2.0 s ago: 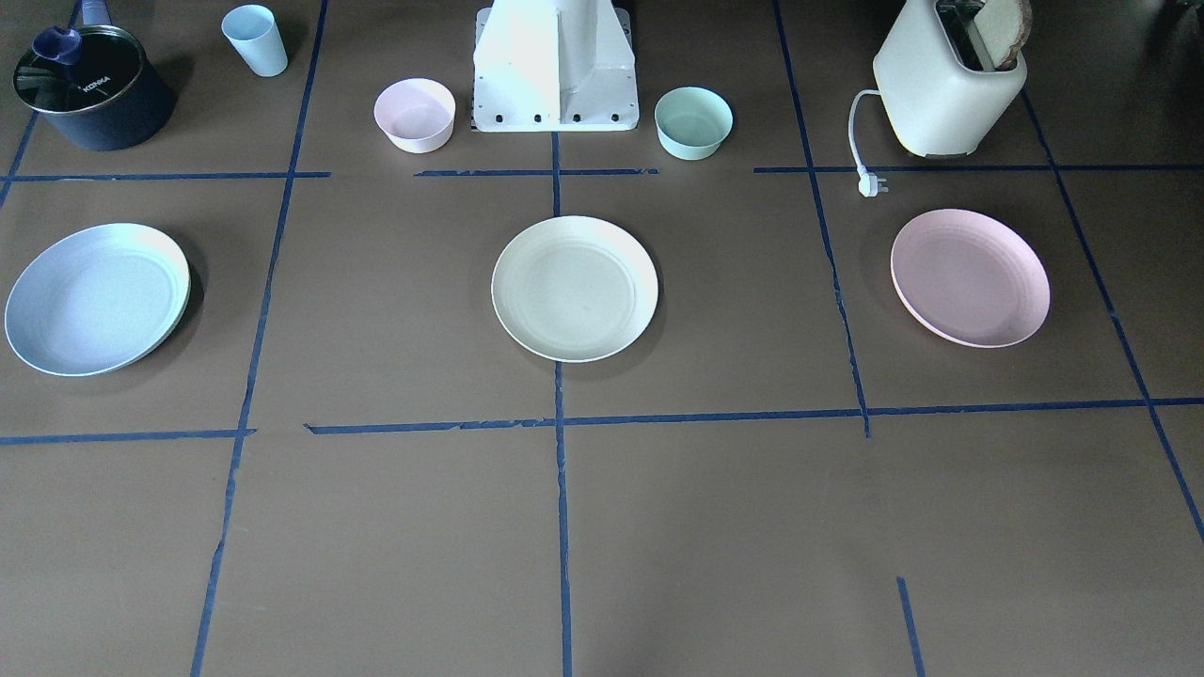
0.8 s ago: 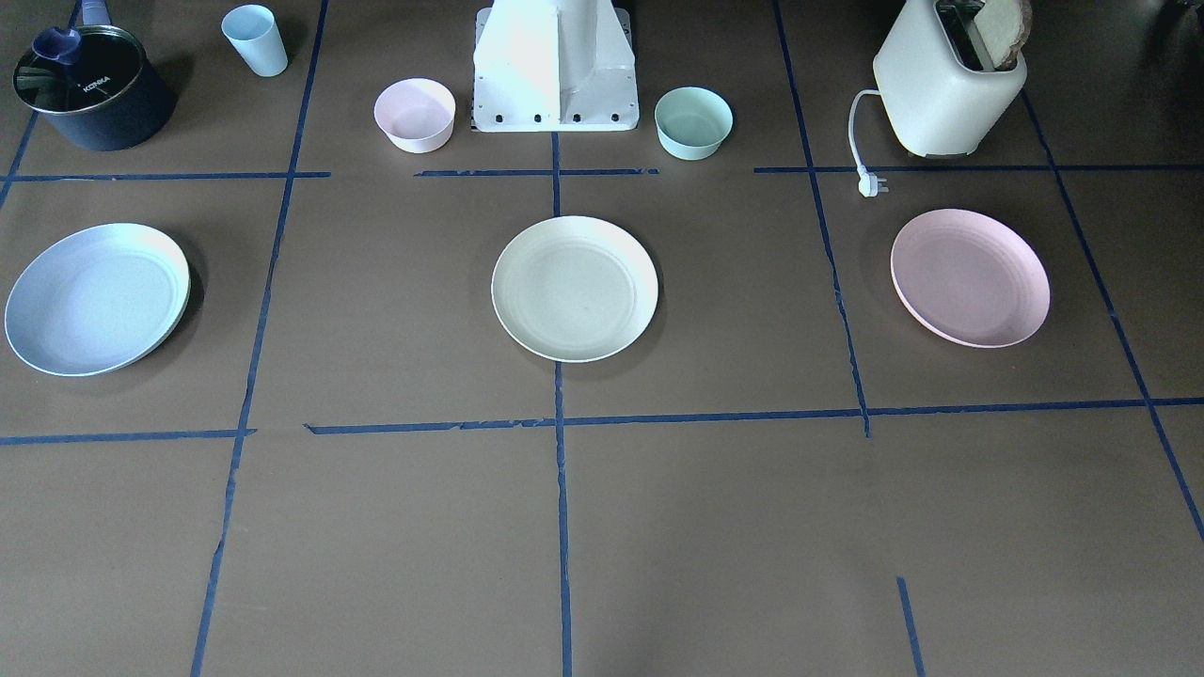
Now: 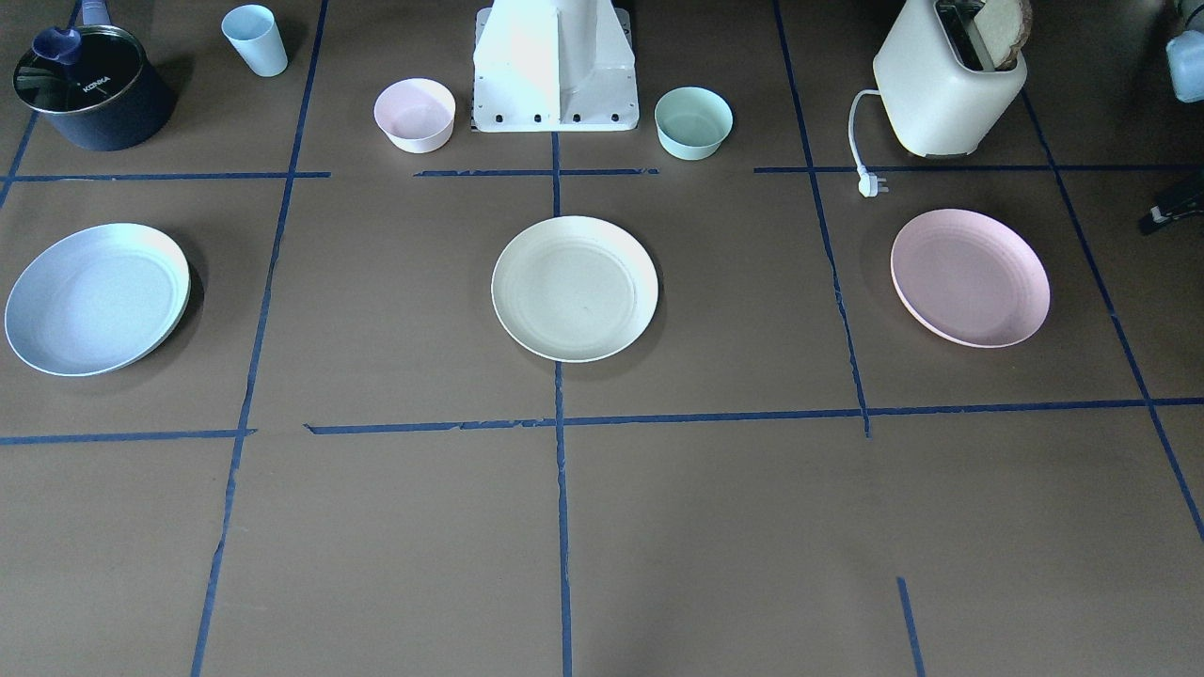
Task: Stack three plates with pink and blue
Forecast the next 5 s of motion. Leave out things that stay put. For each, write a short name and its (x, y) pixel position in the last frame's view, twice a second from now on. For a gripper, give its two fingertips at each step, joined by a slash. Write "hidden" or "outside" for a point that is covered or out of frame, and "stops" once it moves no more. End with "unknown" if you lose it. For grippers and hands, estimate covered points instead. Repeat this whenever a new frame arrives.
pink plate: (969, 278) (969, 278) (969, 278) (969, 278) (936, 300) (800, 286) (639, 264) (573, 269) (576, 284) stops
robot's left gripper: (1192, 238)/(1134, 233) (1100, 284)/(1045, 281) (1081, 305)/(1030, 302) (1053, 307)/(1022, 304) (1011, 312)/(1006, 311) (849, 309)/(846, 308) (663, 278)/(660, 277) (666, 279)/(643, 269) (751, 296)/(695, 275) stops
robot's right gripper: outside outside outside outside outside outside outside outside outside (8, 298)/outside (18, 315)/outside

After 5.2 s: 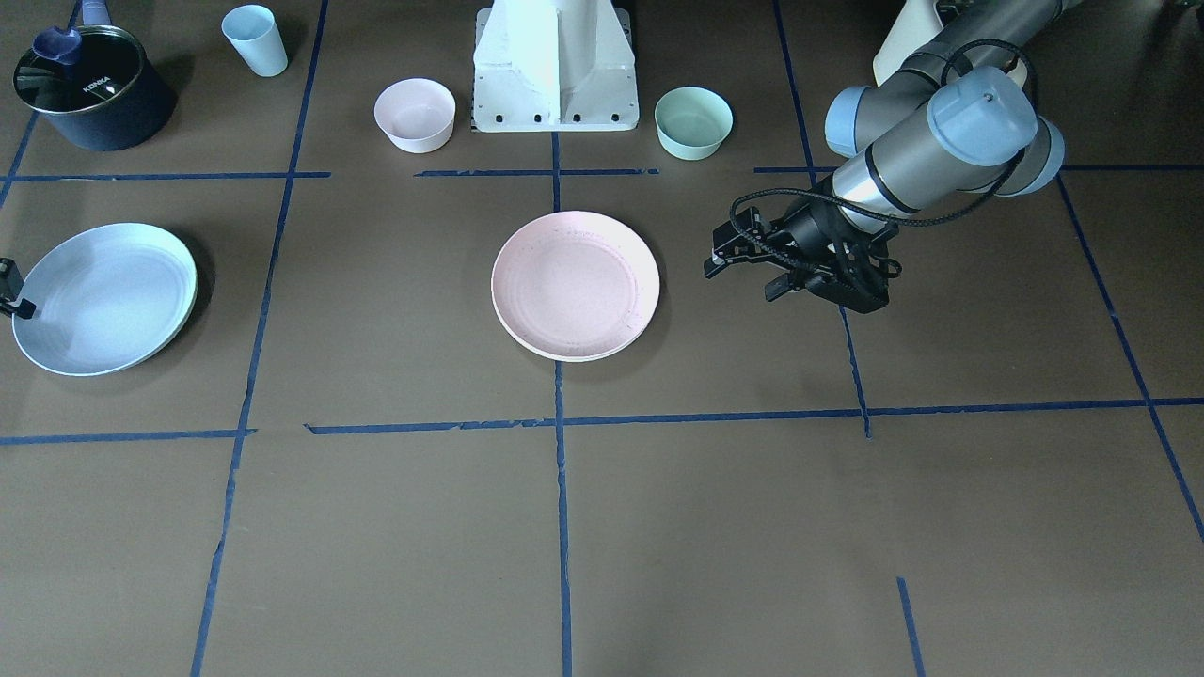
light blue plate: (105, 299) (269, 288) (432, 276) (563, 268) (568, 274) (572, 280) stops
robot's left gripper: (760, 297)/(703, 275) (761, 291)/(704, 270) (766, 292)/(709, 270) (768, 293)/(711, 272) (772, 295)/(715, 274) (852, 324)/(796, 310) (1090, 359)/(1019, 342) outside outside outside outside
robot's right gripper: (15, 316)/(4, 318) (124, 325)/(121, 326) (377, 297)/(374, 298) (482, 277)/(479, 278) (494, 273)/(477, 278) (337, 297)/(282, 307) (2, 330)/outside outside outside stops

